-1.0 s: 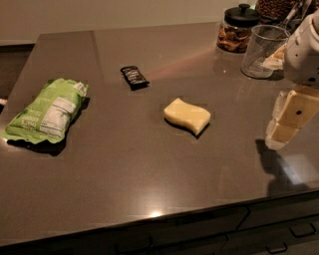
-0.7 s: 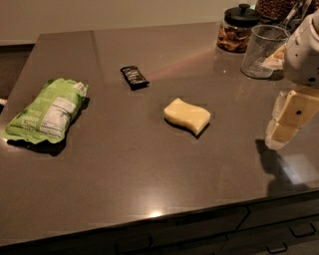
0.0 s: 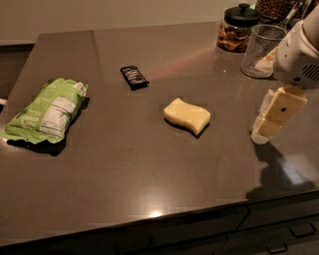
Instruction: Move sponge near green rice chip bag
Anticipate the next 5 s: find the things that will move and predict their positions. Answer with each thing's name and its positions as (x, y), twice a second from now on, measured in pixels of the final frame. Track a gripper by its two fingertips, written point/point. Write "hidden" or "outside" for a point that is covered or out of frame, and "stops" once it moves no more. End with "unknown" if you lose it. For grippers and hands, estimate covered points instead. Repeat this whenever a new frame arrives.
yellow sponge: (187, 116) (187, 116) (187, 116) (187, 116) (187, 116) (186, 116) (182, 116) (162, 107) (140, 100) (119, 102) (100, 106)
robot gripper: (257, 140)/(257, 67) (229, 139)/(235, 74) (201, 137)/(212, 81) (186, 136)/(197, 83) (180, 133)/(189, 90) (178, 128)/(184, 98) (178, 120)/(182, 107) (158, 111)/(162, 98) (135, 104)/(139, 92) (115, 105)/(119, 93) (95, 109)/(99, 97)

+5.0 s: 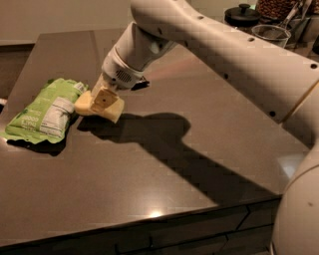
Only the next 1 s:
yellow sponge: (100, 106) (95, 109) (94, 115)
robot gripper: (95, 109)/(99, 97) (90, 112)/(94, 98) (90, 118)/(90, 96)

